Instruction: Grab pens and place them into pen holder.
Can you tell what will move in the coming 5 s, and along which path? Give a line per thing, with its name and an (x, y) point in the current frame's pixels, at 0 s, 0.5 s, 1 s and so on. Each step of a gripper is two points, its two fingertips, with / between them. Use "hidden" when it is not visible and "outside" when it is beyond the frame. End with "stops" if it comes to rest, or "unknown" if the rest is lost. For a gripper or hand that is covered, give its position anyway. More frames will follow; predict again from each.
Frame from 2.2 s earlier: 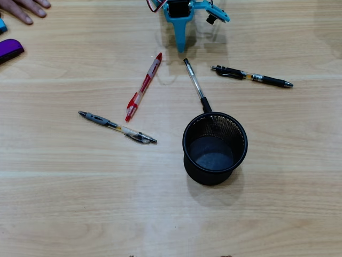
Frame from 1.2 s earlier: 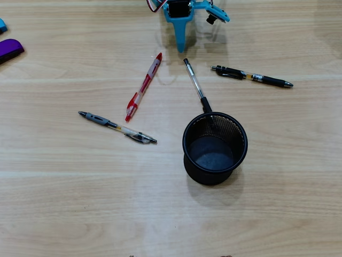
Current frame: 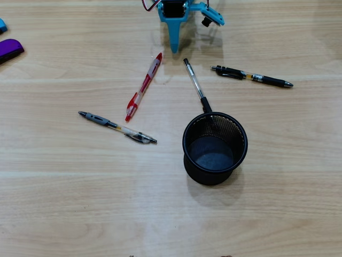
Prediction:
grey-grip clear pen: (118, 127) (118, 127) (118, 127) (118, 127) (118, 101) (138, 93) (214, 149) (211, 150) stops
gripper: (175, 48)/(174, 51) (143, 28)/(138, 26) (106, 113)/(97, 125) (111, 111)/(102, 124) (93, 115)/(91, 118) (161, 100)/(157, 100) (216, 143)/(212, 144) (221, 144)/(212, 145) (154, 51)/(149, 54) (170, 68)/(163, 73) (168, 65)/(154, 68)

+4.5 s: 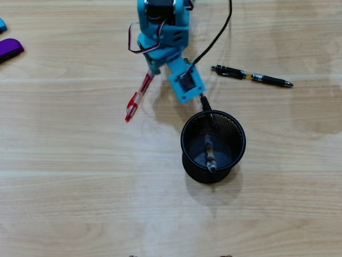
red pen: (144, 87) (143, 91) (141, 95) (140, 100) (174, 118) (224, 147) (215, 154) stops
clear pen with black cap: (201, 95) (201, 95) (201, 95) (201, 95) (201, 95) (201, 95) (201, 95) (201, 95) (201, 95) (195, 88) (205, 116)
gripper: (170, 68)/(163, 73) (168, 65)/(154, 68) (160, 82)/(148, 83) (143, 95)/(139, 95) (203, 131)/(198, 131) (224, 148)/(220, 149) (221, 140)/(212, 142) (172, 42)/(165, 47) (206, 87)/(198, 93) (200, 88)/(198, 89) (175, 72)/(171, 72)

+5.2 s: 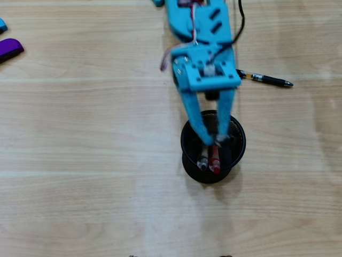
clear pen with black cap: (217, 139) (213, 150) (221, 152) (230, 153) stops
black retractable pen: (252, 77) (252, 77) (252, 77) (252, 77) (252, 77) (245, 62) (245, 87) (233, 113) (230, 118) (230, 118) (234, 122)
gripper: (215, 139)/(210, 139) (216, 154)/(212, 155) (221, 136)/(214, 137) (219, 39)/(217, 48) (234, 64)/(234, 73) (235, 73)/(234, 77) (269, 81)/(269, 81) (254, 84)/(254, 84) (224, 89)/(215, 97) (223, 93)/(215, 101) (236, 88)/(233, 90)

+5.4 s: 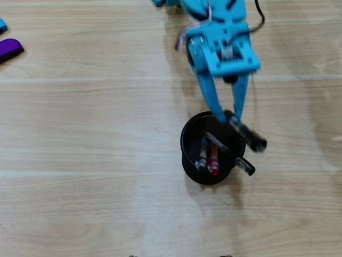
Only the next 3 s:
black retractable pen: (239, 126) (230, 146) (225, 148) (225, 155) stops
gripper: (234, 120)/(229, 121) (226, 139)/(222, 140) (225, 138)/(220, 139) (211, 142)/(201, 143) (198, 85)/(191, 88) (181, 39)/(179, 42) (181, 50)/(178, 53)

